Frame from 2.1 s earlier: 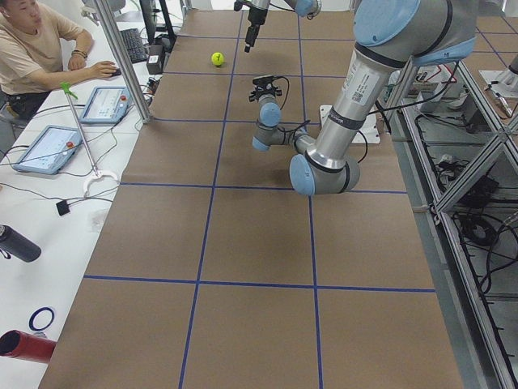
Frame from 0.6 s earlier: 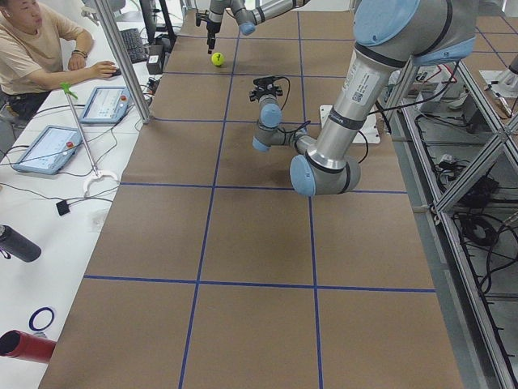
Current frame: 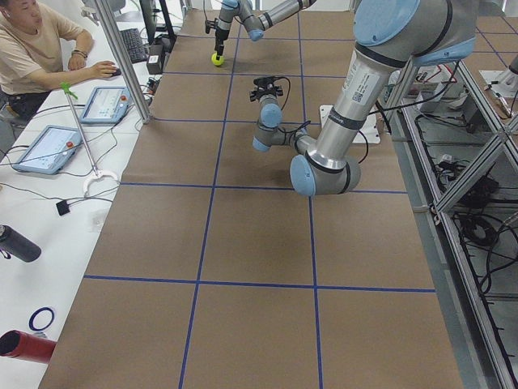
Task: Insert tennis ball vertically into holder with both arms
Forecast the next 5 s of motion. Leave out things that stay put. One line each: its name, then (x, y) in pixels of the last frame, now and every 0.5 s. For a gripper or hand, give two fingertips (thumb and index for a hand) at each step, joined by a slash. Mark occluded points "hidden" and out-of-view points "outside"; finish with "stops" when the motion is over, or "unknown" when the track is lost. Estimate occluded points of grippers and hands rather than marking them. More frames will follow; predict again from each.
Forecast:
yellow tennis ball: (218, 59) (218, 59) (218, 59) (217, 55) (219, 44) (232, 36) (245, 45) (258, 53) (264, 60) (265, 64) (265, 67)
robot's right gripper: (219, 63)/(218, 54) (220, 65)/(219, 56) (219, 66)/(218, 58) (217, 61)/(216, 55) (219, 47)/(219, 42) (232, 39)/(234, 37) (248, 45)/(251, 44) (260, 56)/(263, 54) (263, 65)/(267, 62) (264, 69)/(267, 65) (264, 71)/(267, 67)

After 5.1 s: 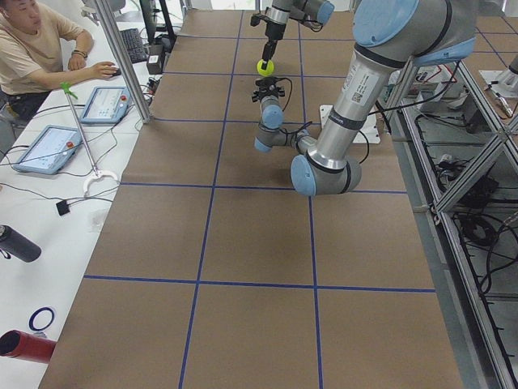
yellow tennis ball: (265, 67) hidden hidden hidden hidden hidden hidden hidden hidden (269, 117) (269, 117)
hand on the right: (111, 66)/(118, 68) (111, 66)/(118, 68) (111, 66)/(118, 68) (111, 66)/(118, 68) (111, 66)/(118, 68) (111, 66)/(118, 68) (111, 66)/(118, 68) (109, 65)/(115, 67) (106, 64)/(111, 66) (103, 63)/(107, 65) (99, 62)/(103, 65)
robot's left gripper: (258, 90)/(275, 87) (258, 90)/(275, 87) (258, 90)/(275, 87) (258, 90)/(276, 87) (259, 88)/(277, 85) (261, 80)/(280, 78) (262, 69)/(281, 66) (252, 72)/(272, 68) (231, 86)/(251, 80) (191, 117)/(211, 107) (151, 156)/(169, 141)
robot's right gripper: (264, 71)/(267, 68) (264, 71)/(268, 66) (264, 70)/(268, 65) (254, 60)/(257, 54) (242, 46)/(245, 40) (235, 42)/(237, 36) (226, 36)/(227, 28) (229, 28)/(227, 20) (238, 23)/(235, 16) (239, 22)/(237, 14) (241, 18)/(238, 11)

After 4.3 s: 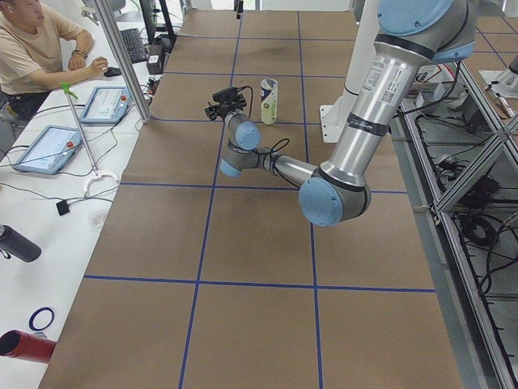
hand on the left: (83, 66)/(78, 71) (83, 66)/(77, 71) (82, 65)/(76, 70) (82, 65)/(76, 70) (82, 66)/(77, 70) (83, 66)/(77, 71) (83, 66)/(78, 71) (83, 66)/(77, 70) (75, 67)/(70, 72) (62, 69)/(58, 76) outside
hand on the right: (104, 63)/(108, 65) (101, 63)/(105, 65) (97, 62)/(102, 65) (97, 62)/(102, 66) (103, 64)/(109, 67) (109, 66)/(115, 69) (99, 60)/(104, 63) (54, 37)/(53, 40) (43, 42)/(43, 45) (55, 67)/(61, 70) outside
robot's left gripper: (211, 103)/(231, 95) (165, 136)/(185, 124) (142, 177)/(158, 159) (133, 207)/(146, 185) (130, 239)/(143, 216) (137, 262)/(148, 235) (136, 269)/(149, 238) (143, 269)/(152, 238) (149, 263)/(158, 233) (149, 266)/(158, 236) (166, 272)/(175, 244)
robot's right gripper: (239, 22)/(236, 15) (239, 21)/(237, 13) (242, 17)/(239, 10) (242, 17)/(240, 9) (242, 17)/(240, 10) (248, 18)/(246, 11) (250, 19)/(249, 12) stops

